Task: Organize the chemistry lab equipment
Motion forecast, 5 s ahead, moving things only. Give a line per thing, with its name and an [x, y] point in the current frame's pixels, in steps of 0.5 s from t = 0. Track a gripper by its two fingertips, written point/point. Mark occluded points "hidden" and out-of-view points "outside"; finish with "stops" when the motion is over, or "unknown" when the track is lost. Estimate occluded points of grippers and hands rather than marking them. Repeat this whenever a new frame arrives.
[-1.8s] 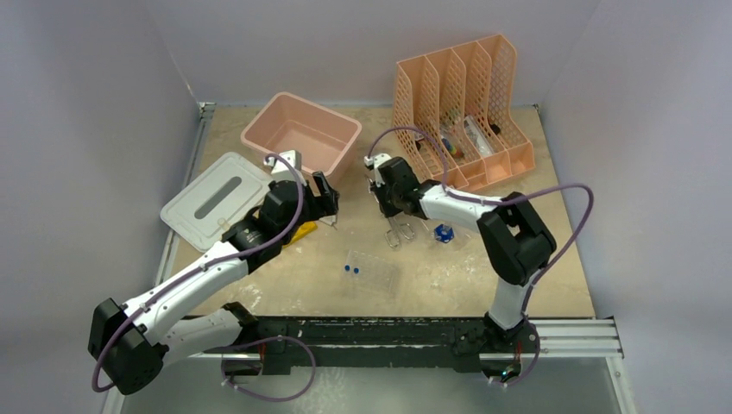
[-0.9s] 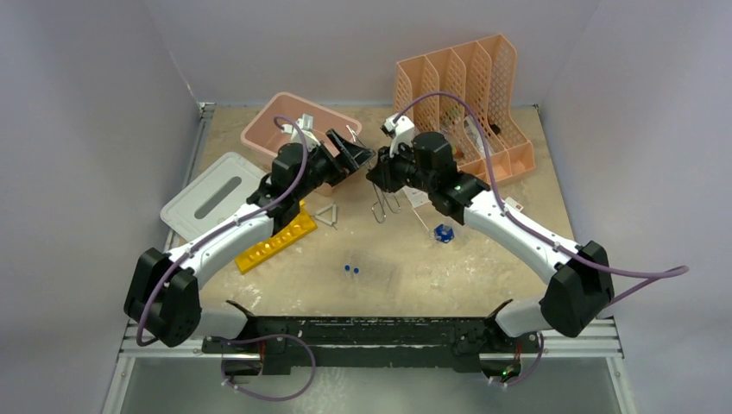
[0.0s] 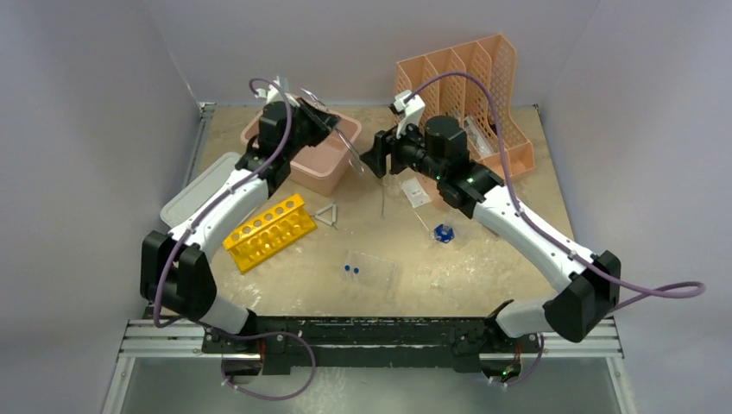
metal crucible tongs: [336, 133] [313, 129] [313, 137] [312, 145] stops
test tube brush with tan bristles: [382, 193] [382, 193] [382, 193] [382, 193] [382, 193] [382, 193] [382, 193] [382, 193] [382, 193] [380, 187] [375, 164]
robot's left gripper: [337, 118]/[338, 118] [305, 117]/[306, 116] [305, 130]/[306, 128] [303, 135]/[309, 127] [300, 113]/[310, 103] [269, 103]/[293, 90] [275, 141]/[297, 130] [274, 131]/[294, 119] [273, 133]/[293, 123] [264, 126]/[287, 116] [269, 133]/[292, 122]
robot's right gripper: [362, 155]/[380, 143] [373, 158]/[392, 146] [374, 158]/[393, 146] [375, 157]/[395, 145] [374, 159]/[394, 147] [352, 188]/[371, 178] [382, 183]/[397, 180] [381, 206]/[393, 205] [381, 201]/[388, 201] [384, 200]/[384, 200] [380, 188]/[380, 188]

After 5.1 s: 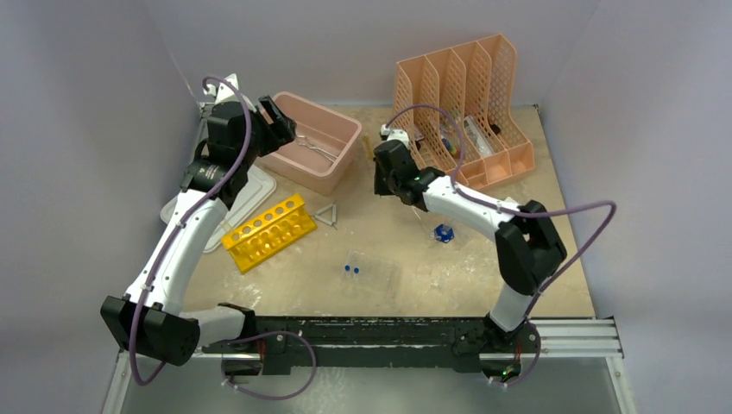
test tube brush with tan bristles: [374, 161] [342, 124] [314, 117] [311, 121] [304, 141] [305, 152] stops
robot's left gripper: [270, 133]/[294, 123] [301, 137]/[321, 126] [328, 136]/[332, 131] [323, 135]/[324, 134] [314, 133]/[315, 132] [313, 137]/[317, 131] [315, 129]/[324, 118] [307, 98]/[321, 88] [308, 110]/[323, 101] [309, 116]/[324, 108] [311, 121]/[325, 112]
robot's right gripper: [378, 183]/[378, 183] [352, 156]/[352, 156] [329, 148]/[329, 148] [327, 146]/[337, 141] [378, 137]/[392, 133] [405, 141]/[420, 136] [402, 156]/[420, 150] [404, 204]/[422, 199] [414, 223]/[425, 220] [418, 229]/[424, 227] [420, 226]/[420, 226]

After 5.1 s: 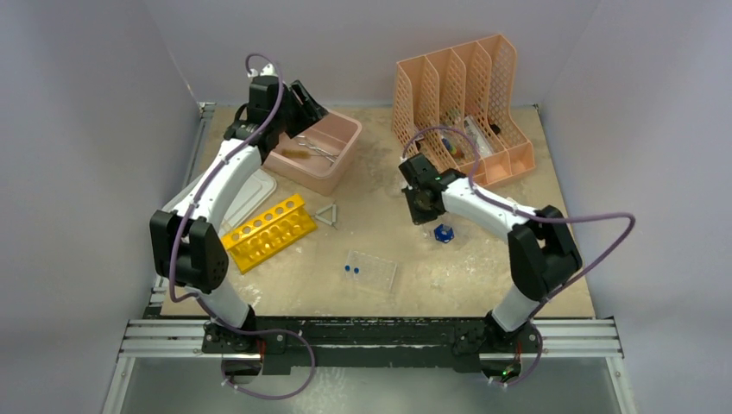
thin clear pipette: [415, 209] [394, 167] [361, 133] [353, 133] [341, 132] [324, 132] [321, 138] stops
robot's left gripper: [312, 121]/[326, 112] [330, 111]/[345, 102] [342, 105]/[353, 101] [349, 111]/[352, 109] [343, 106]/[344, 105] [313, 120]/[314, 118] [318, 137]/[319, 136] [315, 144]/[319, 139] [314, 139]/[322, 130] [303, 110]/[314, 99] [300, 121]/[313, 111]
robot's right gripper: [420, 221]/[420, 221] [391, 159]/[391, 159] [352, 123]/[352, 123] [342, 127]/[342, 127] [343, 125]/[355, 119] [396, 107]/[415, 101] [419, 112]/[441, 107] [421, 114]/[443, 109] [425, 119]/[453, 116] [452, 175]/[482, 179] [447, 203]/[470, 205]

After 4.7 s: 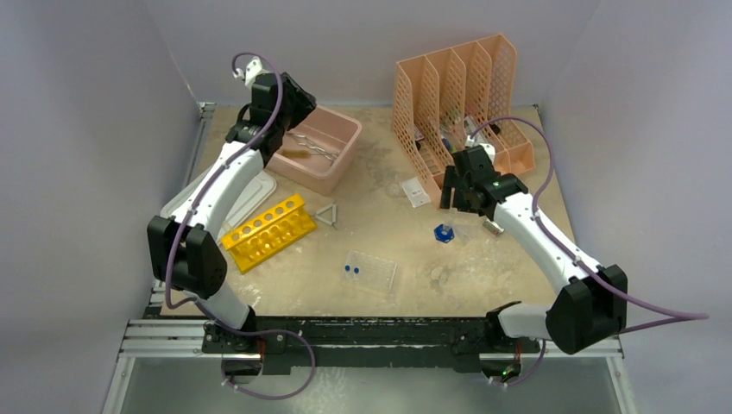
graduated cylinder with blue base: [448, 222] [448, 222] [445, 220] [413, 201] [385, 192] [369, 182] [363, 170] [342, 141] [323, 141] [312, 141] [315, 140]
robot's left gripper: [300, 109]/[313, 98] [299, 120]/[313, 111] [302, 122]/[316, 114] [336, 128]/[351, 125] [370, 162]/[379, 170] [379, 186]/[382, 192] [378, 182]/[380, 186] [341, 127]/[347, 126] [304, 120]/[308, 115] [305, 138]/[308, 134] [305, 140]/[308, 135]
robot's right gripper: [448, 202]/[477, 205] [445, 207]/[465, 208] [447, 208]/[453, 208] [419, 189]/[424, 189] [389, 170]/[393, 169] [382, 172]/[385, 170] [378, 163]/[392, 157] [404, 112]/[427, 110] [416, 130]/[441, 130] [422, 134]/[449, 133] [424, 135]/[451, 132]

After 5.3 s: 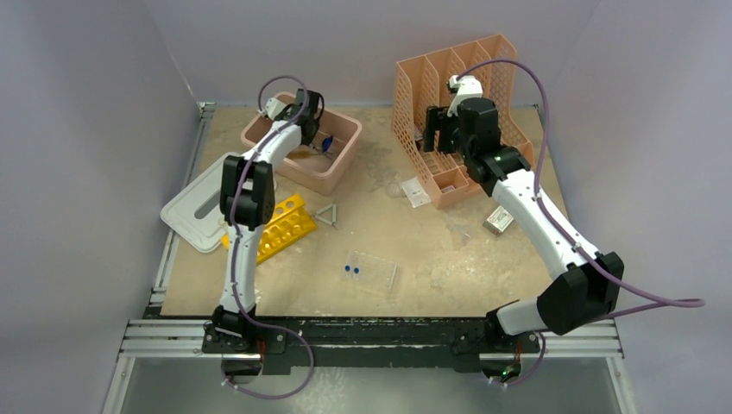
clear plastic funnel: [460, 233] [460, 233] [460, 233] [460, 233] [460, 233] [459, 234] [453, 235] [443, 232] [407, 182] [390, 138] [379, 119]
robot's left gripper: [307, 136]/[309, 131] [306, 137]/[312, 127] [295, 108]/[303, 97] [285, 95]/[297, 88] [271, 87]/[295, 81] [269, 87]/[293, 81] [265, 86]/[290, 80] [262, 87]/[290, 80] [269, 88]/[302, 83] [327, 106]/[344, 102] [357, 134]/[374, 140]
robot's right gripper: [425, 133]/[452, 130] [425, 134]/[452, 131] [429, 152]/[456, 149] [441, 203]/[463, 202] [442, 225]/[455, 220] [444, 225]/[451, 222] [439, 229]/[443, 227] [435, 228]/[435, 228] [406, 181]/[406, 181] [381, 116]/[381, 116] [374, 97]/[374, 97]

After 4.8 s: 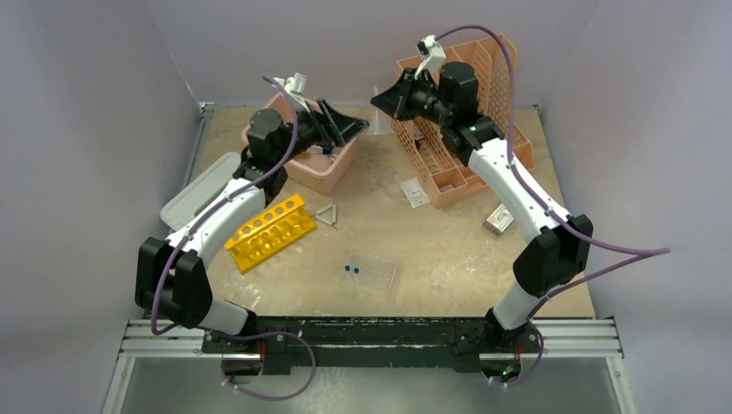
clear plastic funnel: [380, 118] [377, 122] [376, 123] [369, 125] [353, 121] hidden hidden hidden hidden hidden hidden
robot's left gripper: [352, 123]/[367, 123] [354, 126]/[365, 132] [363, 125]/[366, 127] [364, 124]/[366, 125] [338, 124]/[340, 125] [292, 135]/[294, 135] [288, 146]/[290, 146] [279, 145]/[282, 145] [279, 129]/[297, 130] [311, 107]/[330, 110] [377, 140]/[398, 154]
robot's right gripper: [374, 100]/[374, 100] [373, 107]/[373, 107] [372, 108]/[372, 108] [370, 111]/[370, 111] [379, 100]/[396, 113] [402, 109]/[422, 118] [409, 118]/[431, 122] [403, 131]/[425, 130] [395, 145]/[416, 142] [401, 150]/[418, 149] [430, 148]/[454, 155]

